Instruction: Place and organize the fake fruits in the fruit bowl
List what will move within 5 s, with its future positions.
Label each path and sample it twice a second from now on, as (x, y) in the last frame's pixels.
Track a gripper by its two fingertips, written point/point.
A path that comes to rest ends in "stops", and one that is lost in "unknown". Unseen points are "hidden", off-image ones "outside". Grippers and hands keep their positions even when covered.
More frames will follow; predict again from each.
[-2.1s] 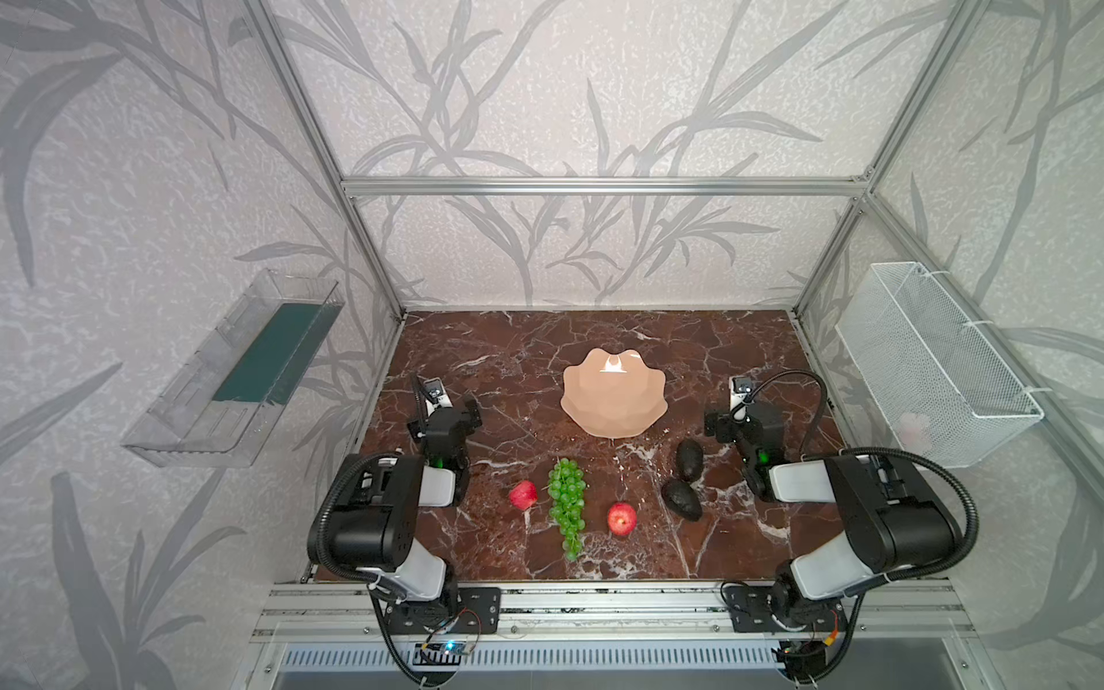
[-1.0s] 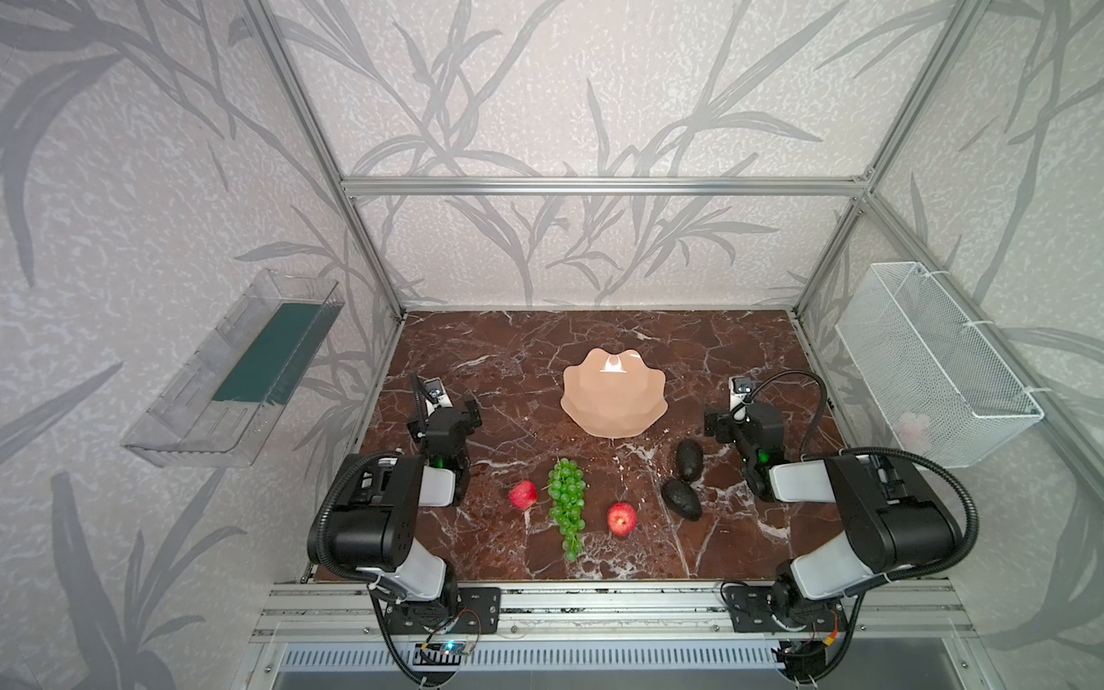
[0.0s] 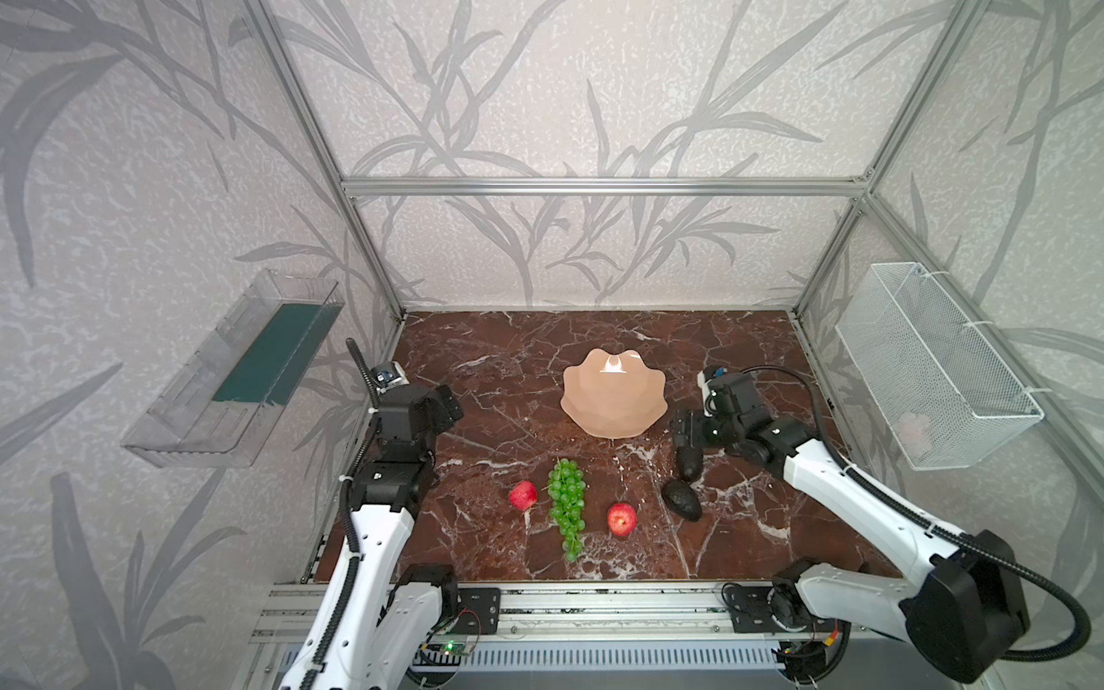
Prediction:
dark avocado: (690, 459) (690, 459) (690, 459) (687, 409) (630, 384) (614, 393) stops
robot's left gripper: (399, 410)/(443, 388) (406, 412)/(449, 392) (406, 412)/(449, 392) (406, 414)/(449, 393) (406, 416)/(449, 395) (408, 417)/(451, 395) (431, 445)/(468, 423) (478, 480)/(513, 461) (496, 501)/(531, 483) (507, 498)/(538, 482) (508, 490)/(530, 479)
robot's right gripper: (670, 422)/(709, 423) (669, 455)/(707, 459) (678, 452)/(700, 454) (677, 406)/(700, 405) (613, 374)/(633, 369) (601, 390)/(620, 384) (596, 391)/(624, 383) (612, 365)/(649, 357) (624, 386)/(660, 378) stops

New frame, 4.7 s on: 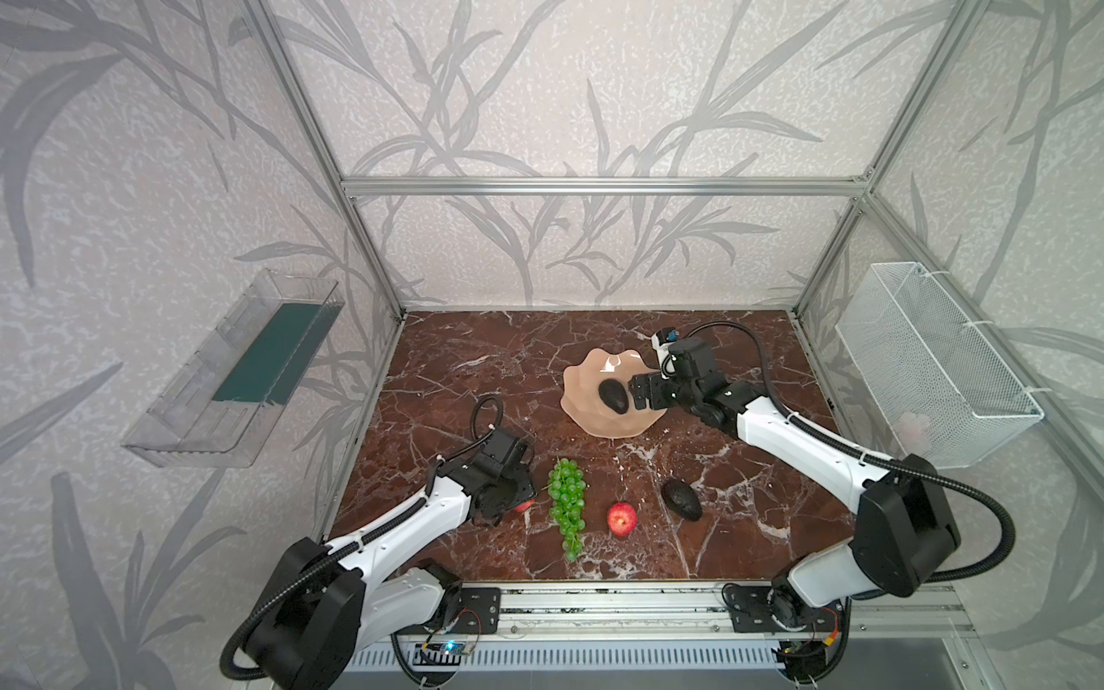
dark avocado: (681, 499) (681, 499) (681, 499) (681, 499) (681, 499) (681, 499) (683, 497) (660, 424) (643, 386) (638, 388) (636, 391)
red apple: (521, 497) hidden hidden (593, 402) stops
robot's left gripper: (509, 500)/(534, 487) (514, 457)/(536, 448) (562, 393)/(584, 390) (583, 398)/(603, 396) (584, 401)/(610, 399) (575, 374)/(610, 369) (492, 380)/(531, 367) (464, 407)/(504, 392) (460, 415)/(500, 402) (466, 415)/(506, 407) (495, 421)/(530, 418)
robot's right gripper: (629, 384)/(667, 377) (636, 382)/(673, 377) (654, 391)/(693, 386) (666, 424)/(704, 419) (664, 452)/(701, 447) (660, 496)/(696, 486) (666, 500)/(690, 495) (651, 416)/(675, 412) (626, 381)/(648, 378) (625, 383)/(647, 381) (618, 377)/(650, 374)

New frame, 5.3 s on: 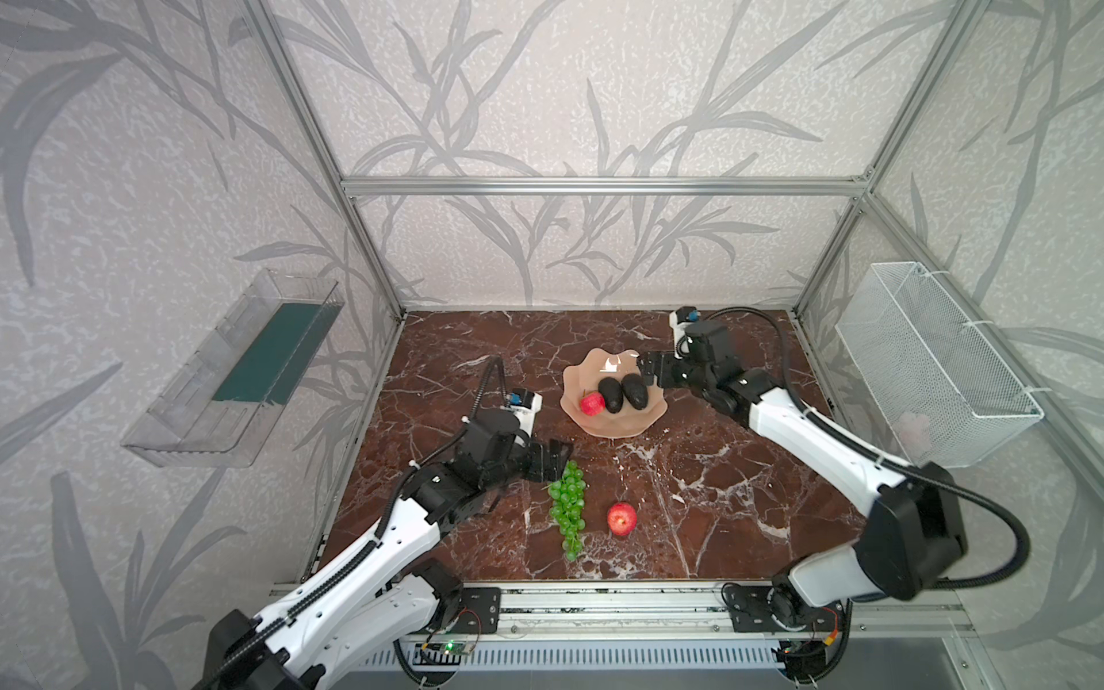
red apple with yellow patch: (621, 517) (621, 517) hidden hidden hidden hidden (621, 412) hidden (623, 417) stops
robot's left gripper: (540, 442)/(574, 449) (604, 487)/(636, 509) (610, 514)/(643, 536) (606, 517)/(631, 532) (605, 504)/(626, 516) (598, 420)/(620, 424) (617, 424)/(636, 427) (610, 424)/(636, 427) (576, 385)/(608, 387) (463, 407)/(505, 396) (441, 415)/(482, 396)
robot's right gripper: (638, 360)/(675, 359) (671, 393)/(711, 395) (678, 396)/(718, 399) (682, 398)/(721, 401) (683, 399)/(723, 403) (687, 397)/(727, 402) (688, 397)/(728, 402) (689, 398)/(728, 403) (679, 406)/(717, 407) (595, 470)/(631, 455) (552, 494)/(589, 476)

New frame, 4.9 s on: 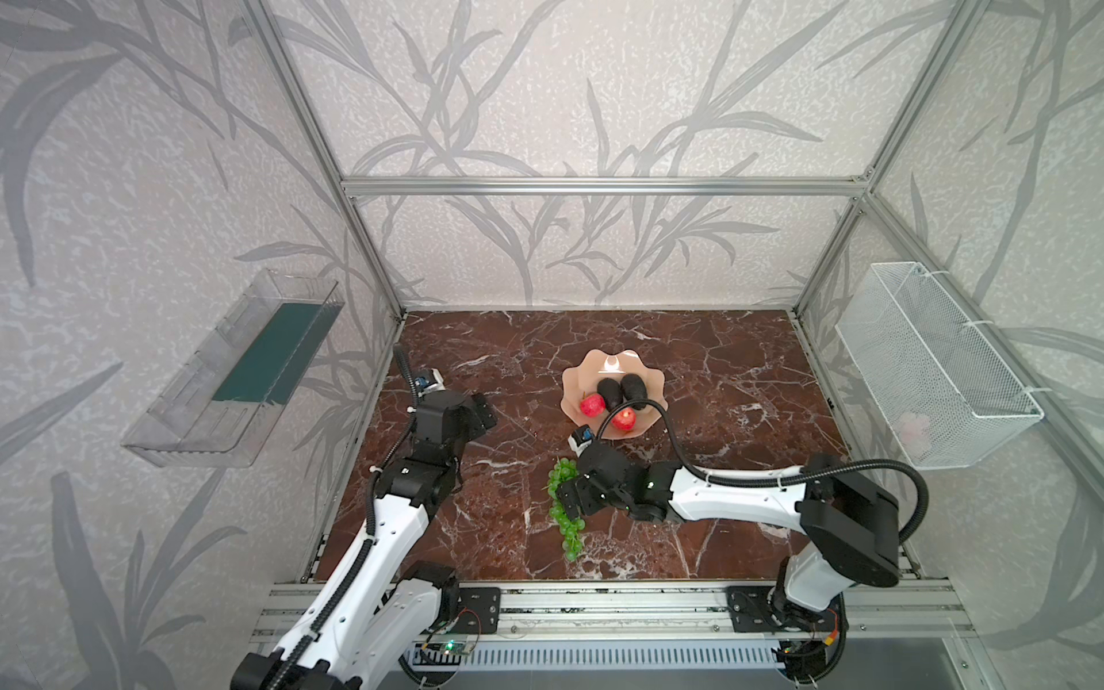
bunch of green grapes: (568, 502) (568, 502) (568, 497) (573, 472) (606, 417) (610, 398) (604, 403) stops
robot's left gripper: (441, 415)/(482, 397) (441, 417)/(481, 398) (442, 417)/(482, 398) (441, 417)/(481, 398) (441, 417)/(481, 398) (440, 417)/(481, 398) (439, 417)/(479, 397) (427, 423)/(470, 405) (419, 424)/(463, 412) (424, 419)/(465, 409) (422, 407)/(464, 396)
robot's right gripper: (557, 495)/(594, 476) (549, 492)/(584, 477) (554, 482)/(571, 476) (563, 461)/(579, 454) (599, 394)/(616, 391) (599, 377)/(615, 374) (583, 374)/(616, 368) (636, 364)/(675, 355) (722, 401)/(766, 402) (710, 410)/(752, 406) (711, 403)/(752, 400)

